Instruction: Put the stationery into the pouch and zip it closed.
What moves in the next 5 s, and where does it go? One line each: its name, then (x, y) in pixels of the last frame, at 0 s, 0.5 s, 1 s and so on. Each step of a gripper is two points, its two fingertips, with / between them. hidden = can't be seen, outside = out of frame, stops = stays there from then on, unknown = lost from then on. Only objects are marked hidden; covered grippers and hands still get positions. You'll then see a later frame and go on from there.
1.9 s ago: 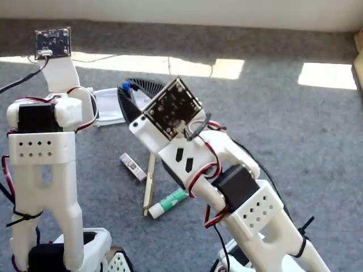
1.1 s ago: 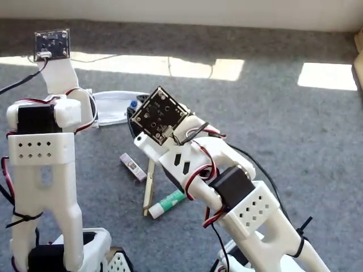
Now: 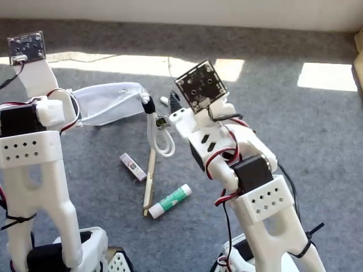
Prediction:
mint and cream pen: (190, 117) (190, 117) (190, 117) (190, 117) (189, 118) (191, 120) (195, 126) (200, 132) (202, 138) (205, 142) (204, 142)
right gripper: (172, 91)/(189, 85) (188, 102)/(206, 94) (189, 108)/(208, 99) (186, 113)/(203, 104) (182, 119)/(198, 108) (182, 122)/(196, 112) (185, 124)/(197, 115) (189, 126)/(197, 119) (190, 127)/(197, 122) stops

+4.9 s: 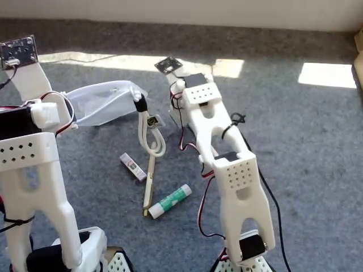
white mesh zipper pouch: (104, 103) (104, 103) (104, 103) (109, 104) (118, 103) (121, 104) (122, 104) (124, 105) (129, 105) (142, 107) (144, 111)
mint and cream pen: (204, 142) (205, 142) (207, 139) (210, 133) (216, 131) (221, 139) (222, 148) (223, 145) (220, 130) (197, 118) (162, 94)
left gripper: (69, 109)/(72, 107) (69, 109)/(72, 107) (69, 109)/(72, 107) (75, 108)/(78, 105) (84, 105)/(87, 103) (87, 105)/(90, 103) (88, 105)/(90, 103) (90, 107)/(93, 104) (96, 108)/(99, 105) (105, 105)/(108, 103) (107, 110)/(110, 108)
right gripper: (187, 127)/(195, 121) (189, 126)/(196, 121) (193, 119)/(201, 115) (196, 110)/(204, 108) (202, 106)/(210, 104) (208, 111)/(216, 108) (210, 118)/(218, 116) (212, 113)/(221, 110) (210, 95)/(222, 93) (186, 84)/(200, 80) (151, 68)/(169, 60)

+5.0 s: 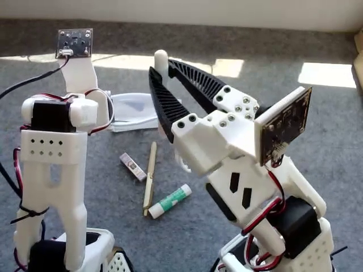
white mesh zipper pouch: (144, 111) (144, 111) (144, 112) (144, 113) (144, 114) (144, 116) (144, 115) (142, 114) (127, 110) (101, 106) (82, 107)
mint and cream pen: (162, 94) (140, 82) (127, 78) (132, 91) (142, 106) (145, 118) (139, 121) (132, 123) (118, 119) (93, 115) (78, 116)
left gripper: (107, 110)/(110, 108) (107, 110)/(110, 108) (107, 112)/(110, 109) (107, 112)/(110, 110) (107, 112)/(110, 110) (107, 112)/(110, 110) (107, 112)/(110, 110) (104, 112)/(107, 109) (91, 110)/(93, 107) (67, 110)/(70, 108) (51, 118)/(54, 116)
right gripper: (151, 68)/(169, 60) (125, 54)/(141, 46) (105, 52)/(119, 43) (110, 71)/(123, 63) (126, 94)/(138, 86) (133, 116)/(142, 108) (130, 128)/(140, 114) (130, 132)/(142, 117) (139, 141)/(152, 127) (148, 138)/(164, 127) (147, 139)/(163, 128)

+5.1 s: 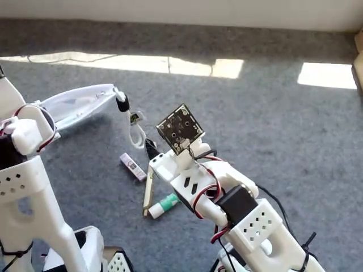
white mesh zipper pouch: (78, 107) (69, 107) (61, 107) (61, 108) (61, 108) (61, 108) (61, 108) (69, 108) (85, 107) (100, 108) (114, 109)
mint and cream pen: (75, 116) (67, 116) (60, 116) (60, 117) (60, 118) (60, 118) (60, 118) (67, 117) (83, 115) (96, 115) (110, 115)
beige pen with gold clip: (150, 179) (150, 179) (150, 179) (150, 179) (150, 179) (151, 179) (156, 178) (159, 172) (161, 163) (167, 155) (172, 147)
green and white glue stick: (170, 201) (170, 201) (170, 201) (170, 201) (170, 201) (172, 203) (178, 208) stops
left gripper: (48, 120)/(51, 117) (41, 121)/(44, 118) (33, 122)/(36, 120) (35, 123)/(37, 121) (35, 123)/(37, 121) (35, 123)/(37, 121) (35, 123)/(38, 121) (42, 122)/(44, 119) (56, 119)/(59, 117) (69, 118)/(71, 115) (81, 117)/(84, 115)
right gripper: (146, 139)/(163, 129) (145, 144)/(163, 136) (145, 150)/(163, 144) (145, 155)/(162, 150) (145, 156)/(162, 151) (147, 155)/(159, 152) (151, 150)/(158, 149) (153, 143)/(161, 142) (156, 133)/(164, 132) (162, 123)/(171, 121) (168, 112)/(177, 110)

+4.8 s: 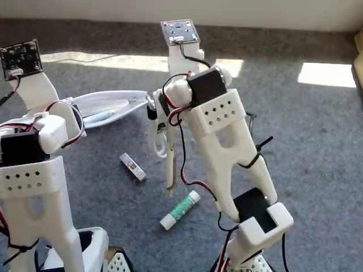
white mesh zipper pouch: (108, 108) (123, 111) (129, 112) (129, 112) (129, 112) (129, 112) (132, 114) (133, 119) (135, 122) (135, 123) (113, 114)
mint and cream pen: (104, 115) (118, 116) (124, 116) (124, 116) (124, 116) (124, 116) (126, 117) (126, 122) (127, 124) (128, 124) (107, 118)
beige pen with gold clip: (171, 150) (174, 143) (174, 123) (155, 93) (139, 77) (129, 72) (124, 111) (129, 128) (135, 130) (135, 130) (111, 120)
left gripper: (76, 117)/(79, 114) (89, 117)/(92, 115) (94, 117)/(97, 115) (94, 117)/(97, 115) (94, 117)/(97, 115) (94, 117)/(97, 115) (94, 117)/(97, 115) (96, 120)/(99, 117) (97, 121)/(100, 118) (98, 121)/(101, 119) (79, 119)/(81, 116)
right gripper: (166, 116)/(175, 115) (170, 105)/(181, 103) (172, 84)/(186, 80) (156, 55)/(173, 49) (136, 42)/(153, 35) (121, 41)/(135, 33) (101, 104)/(107, 93) (111, 128)/(116, 117) (122, 132)/(126, 122) (127, 136)/(134, 121) (132, 143)/(140, 126)

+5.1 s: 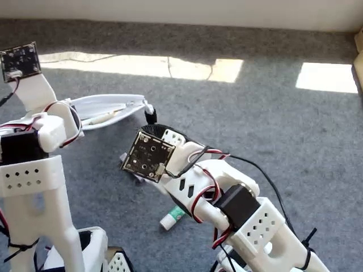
white mesh zipper pouch: (107, 111) (86, 110) (65, 108) (57, 107) stops
beige pen with gold clip: (105, 117) (85, 118) (64, 118) (56, 117) stops
pale purple eraser: (133, 167) (133, 167) (133, 167) (133, 167) (133, 167) (136, 167) (140, 168) (144, 168) (171, 152) (173, 162) hidden
left gripper: (74, 118)/(77, 116) (56, 120)/(59, 117) (38, 121)/(41, 119) (31, 122)/(34, 120) stops
right gripper: (133, 144)/(141, 128) (134, 150)/(145, 136) (135, 156)/(149, 144) (133, 167)/(147, 156) (131, 174)/(143, 162) (134, 174)/(144, 163) (139, 174)/(147, 164) (143, 174)/(150, 165) (170, 157)/(175, 148) (172, 167)/(178, 159) (165, 167)/(171, 159)

